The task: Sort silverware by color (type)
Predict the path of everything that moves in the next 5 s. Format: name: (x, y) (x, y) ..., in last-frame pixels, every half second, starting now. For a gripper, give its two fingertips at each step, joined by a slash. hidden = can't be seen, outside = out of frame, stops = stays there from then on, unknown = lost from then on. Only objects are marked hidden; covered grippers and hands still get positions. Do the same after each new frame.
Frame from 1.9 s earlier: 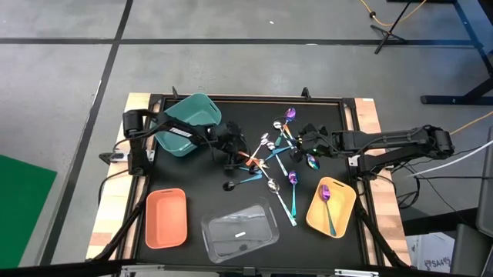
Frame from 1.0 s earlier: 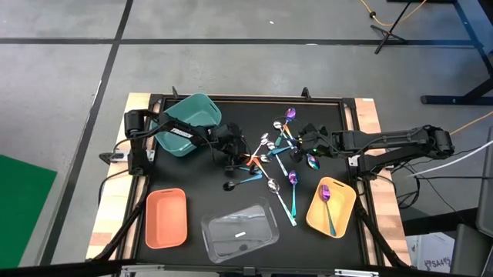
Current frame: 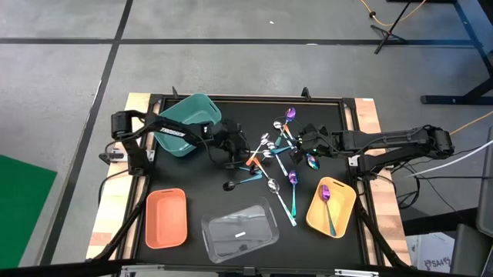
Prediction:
silver spoon with orange handle: (257, 152) (258, 170) (252, 201) (247, 219) (245, 223) (243, 226) (242, 226) (239, 227) stops
robot's left gripper: (250, 153)/(250, 154) (252, 165)/(252, 167) (244, 204)/(243, 206) (238, 218)/(237, 220) (236, 224)/(235, 226) stops

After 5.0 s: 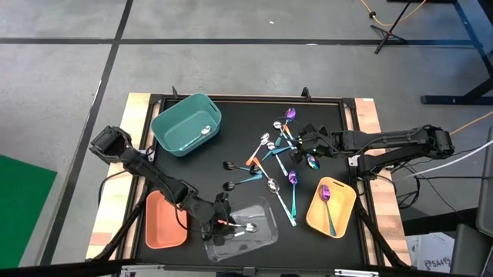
yellow tray: (331, 207) (331, 207) (331, 207) (331, 207) (331, 207) (329, 206) (320, 205) (322, 206) (327, 212) (332, 215) (333, 215)
iridescent purple spoon: (328, 209) (328, 209) (328, 209) (328, 209) (328, 209) (327, 209) (317, 205) (319, 207) (324, 212) (329, 216) (330, 216)
robot's left gripper: (236, 225)/(235, 230) (241, 214)/(239, 219) (249, 194)/(248, 199) (251, 185)/(250, 190) stops
robot's right gripper: (292, 142)/(295, 140) (292, 143)/(295, 140) (289, 163)/(291, 160) (291, 181)/(294, 179) (292, 190)/(295, 188) (292, 190)/(296, 188) (293, 191)/(296, 190) (293, 196)/(296, 193) (305, 215)/(308, 212) (289, 199)/(292, 196) (290, 189)/(294, 187)

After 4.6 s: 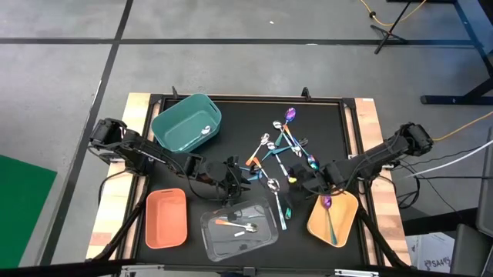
iridescent purple spoon: (291, 195) (291, 194) (290, 194) (290, 194) (289, 194) (288, 195) (286, 195) (288, 194) (295, 193) (307, 199) (320, 210)
robot's right gripper: (289, 194)/(292, 192) (291, 190)/(295, 188) (291, 191)/(295, 189) (289, 190)/(293, 189) (288, 189)/(292, 188) (285, 188)/(290, 187) (286, 189)/(290, 188) (287, 189)/(288, 189) (293, 187)/(293, 187) (302, 194)/(302, 194) (324, 218)/(324, 218)

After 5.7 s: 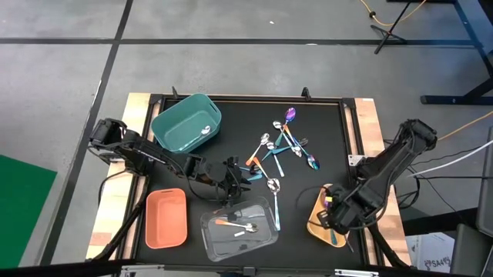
iridescent purple spoon: (340, 226) (336, 223) (336, 220) (336, 219) (336, 219) (337, 219) (332, 217) stops
robot's left gripper: (251, 185)/(251, 190) (251, 185)/(251, 189) (251, 185)/(251, 189) (251, 185)/(251, 189) (251, 185)/(251, 189) (251, 185)/(251, 189) (251, 185)/(251, 189) (254, 183)/(253, 188) (261, 169)/(261, 174) (255, 152)/(255, 157) (252, 158)/(252, 162)
robot's right gripper: (336, 217)/(336, 217) (332, 215)/(332, 215) (332, 213)/(332, 213) (332, 214)/(332, 214) (331, 213)/(331, 213) (332, 214)/(332, 214) (330, 215)/(333, 213) (328, 213)/(332, 211) (321, 199)/(324, 197) (311, 183)/(314, 180) (304, 184)/(306, 180)

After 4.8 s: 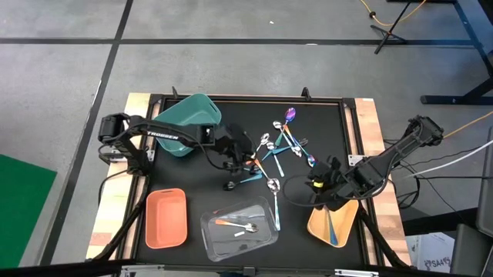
black spoon with blue handle: (241, 168) (241, 168) (241, 168) (241, 168) (241, 168) (241, 169) (240, 169) (237, 168) (231, 166) (211, 185) (190, 208)
robot's left gripper: (254, 155)/(254, 160) (250, 162)/(250, 166) (246, 165)/(246, 169) (245, 165)/(245, 169) (245, 165)/(245, 170) (243, 168)/(243, 172) (243, 170)/(243, 170) (240, 167)/(240, 167) (233, 166)/(233, 166) (211, 187)/(211, 187) (190, 209)/(190, 209)
robot's right gripper: (306, 183)/(307, 179) (304, 184)/(306, 180) (304, 184)/(306, 180) (304, 184)/(306, 180) (304, 184)/(306, 180) (304, 183)/(306, 179) (303, 181)/(305, 177) (300, 170)/(303, 167) (299, 150)/(302, 147) (297, 143)/(300, 139) (296, 145)/(299, 142)

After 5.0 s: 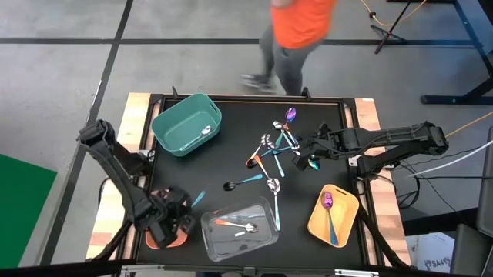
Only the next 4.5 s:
black spoon with blue handle: (190, 208) (178, 215) (178, 215) (177, 216) (172, 219) (169, 220) (169, 220) hidden (169, 220) (169, 220)
robot's left gripper: (190, 209)/(190, 209) (179, 215)/(179, 216) (179, 216)/(180, 216) (179, 216)/(179, 216) (176, 217)/(177, 218) (178, 217)/(179, 218) (181, 213)/(182, 214) (193, 196)/(194, 197) (198, 189)/(199, 190) (198, 188)/(199, 190)
robot's right gripper: (296, 145)/(299, 142) (296, 145)/(299, 142) (296, 145)/(299, 142) (296, 145)/(299, 142) (296, 145)/(299, 142) (293, 145)/(295, 142) (282, 153)/(285, 149) (279, 160)/(282, 157) (280, 164)/(283, 161) (276, 165)/(279, 162)

